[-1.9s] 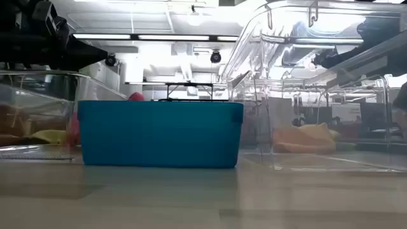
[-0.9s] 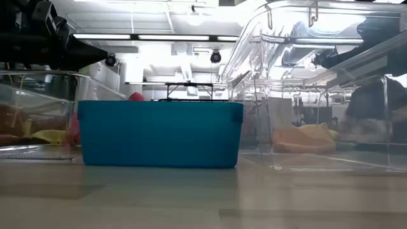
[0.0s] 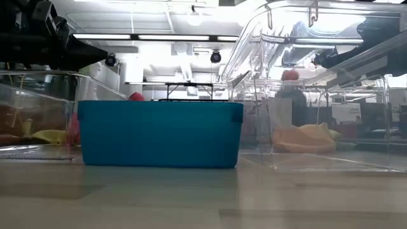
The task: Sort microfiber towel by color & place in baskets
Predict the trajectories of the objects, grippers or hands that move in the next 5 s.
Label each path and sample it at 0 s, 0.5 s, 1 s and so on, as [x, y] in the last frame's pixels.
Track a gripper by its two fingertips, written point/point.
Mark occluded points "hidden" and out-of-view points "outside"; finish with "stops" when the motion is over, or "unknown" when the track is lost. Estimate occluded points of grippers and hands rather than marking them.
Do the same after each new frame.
orange microfiber towel: [303, 140] [303, 140] [303, 140] [303, 140] [303, 140] [303, 140] [301, 138] [300, 137] [299, 135] [269, 79] [231, 71]
robot's right gripper: [320, 65]/[320, 65] [320, 65]/[320, 65] [320, 65]/[320, 65] [319, 55]/[319, 55] outside [296, 79]/[296, 79] [300, 108]/[308, 111] [313, 132]/[334, 140] [294, 114]/[299, 119] [273, 19]/[273, 19] [227, 40]/[227, 40]

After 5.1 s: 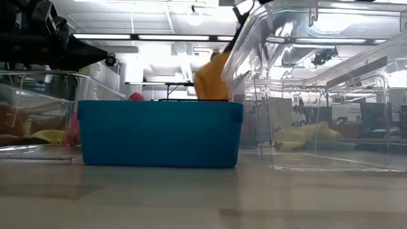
orange microfiber towel: [221, 84] [228, 105] [233, 108] [223, 102] [226, 118] stops
orange microfiber towel: [11, 124] [11, 124] [11, 124] [11, 124] [11, 124] [11, 124] [11, 124] [11, 124] [11, 124] [21, 118] [70, 87]
robot's left gripper: [108, 55]/[108, 55] [108, 55]/[108, 55] [108, 55]/[108, 55] [108, 55]/[108, 55] [108, 55]/[108, 55] [104, 26]/[104, 26] outside outside outside outside outside
robot's right gripper: [224, 54]/[224, 54] [228, 60]/[233, 66] [234, 40]/[242, 59] [233, 69]/[246, 85] [271, 46]/[282, 57] [296, 40]/[309, 56] [277, 37]/[288, 55] [281, 40]/[291, 57] [287, 45]/[296, 61] [290, 48]/[300, 64] [289, 50]/[301, 65]

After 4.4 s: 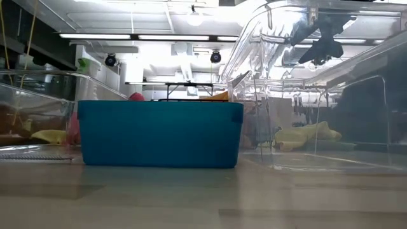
orange microfiber towel: [11, 124] [60, 93] [109, 62] [158, 31] [201, 59] [213, 96] [212, 95] [216, 107] [219, 116] stops
yellow microfiber towel: [307, 135] [307, 135] [307, 135] [307, 135] [307, 135] [307, 135] [307, 135] [307, 135] [306, 135] [304, 134] [270, 37]
green microfiber towel: [324, 145] [324, 145] [324, 145] [324, 145] [324, 145] [324, 145] [324, 145] [324, 145] [324, 145] [324, 145] [299, 136]
robot's left gripper: outside outside outside outside [204, 26]/[204, 26] [214, 72]/[215, 71] [202, 68]/[211, 58] [178, 36]/[186, 20] [155, 23]/[164, 6] [167, 14]/outside outside
robot's right gripper: [290, 47]/[299, 63] [289, 50]/[301, 65] [289, 52]/[301, 66] [279, 41]/[290, 57] [269, 24]/[278, 42] [269, 24]/[278, 43] [275, 37]/[288, 52] [288, 92]/[307, 100] [302, 123]/[323, 132] [299, 121]/[303, 124] outside

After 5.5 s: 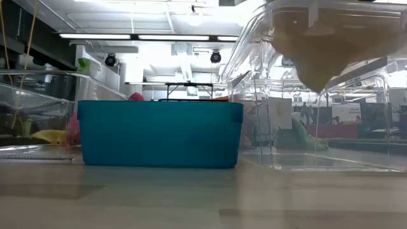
yellow microfiber towel: [331, 37] [308, 73] [315, 90] [311, 105] [308, 119] [307, 125] stops
yellow microfiber towel: [67, 136] [67, 136] [67, 136] [67, 136] [67, 136] [78, 131] [97, 122] [116, 113] [147, 81] [186, 34] [280, 20]
robot's left gripper: outside outside outside outside [130, 73]/[141, 68] [116, 110]/[121, 112] [113, 121]/[120, 122] [121, 114]/[121, 114] [123, 45]/[123, 45] outside outside
robot's right gripper: outside [275, 11]/[276, 12] outside/[265, 16] outside/[264, 21] [246, 25]/[248, 42] [240, 26]/[243, 42] [237, 27]/[241, 42] [236, 26]/[240, 41] [229, 17]/[233, 33] outside/[252, 5] outside

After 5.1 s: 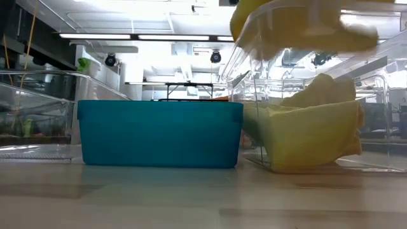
yellow microfiber towel: [302, 19] [312, 41] [309, 67] [307, 92] stops
robot's left gripper: outside outside outside [304, 33]/[304, 33] [285, 54]/[292, 44] [262, 31]/[269, 9] outside outside outside outside outside
robot's right gripper: outside outside outside outside outside/[288, 5] outside/[310, 10] outside/[389, 23] outside outside outside outside

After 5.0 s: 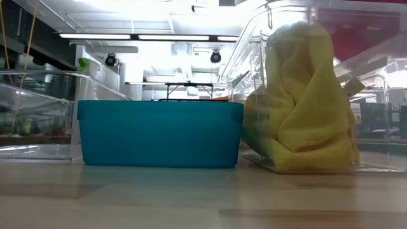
pink microfiber towel: [357, 22] [224, 21] [174, 36] [181, 61] hidden hidden hidden hidden hidden hidden hidden
pink microfiber towel: hidden hidden hidden hidden hidden hidden hidden hidden hidden [146, 81] [176, 51]
robot's left gripper: outside outside outside outside outside [139, 15]/[150, 8] [130, 99]/[140, 97] [131, 131]/[138, 131] [132, 136]/[133, 136] [139, 59]/[139, 59] [174, 34]/[174, 34]
robot's right gripper: outside outside [185, 20]/[185, 20] [175, 9]/[177, 14] outside/[183, 20] outside outside outside outside outside outside

